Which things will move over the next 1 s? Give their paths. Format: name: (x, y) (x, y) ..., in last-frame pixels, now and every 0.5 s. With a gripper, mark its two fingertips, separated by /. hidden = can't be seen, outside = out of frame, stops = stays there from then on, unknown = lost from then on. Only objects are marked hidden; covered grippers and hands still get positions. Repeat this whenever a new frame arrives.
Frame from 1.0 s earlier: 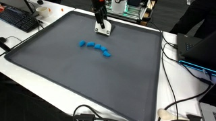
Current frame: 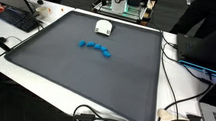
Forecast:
gripper: outside/(104, 6) outside outside

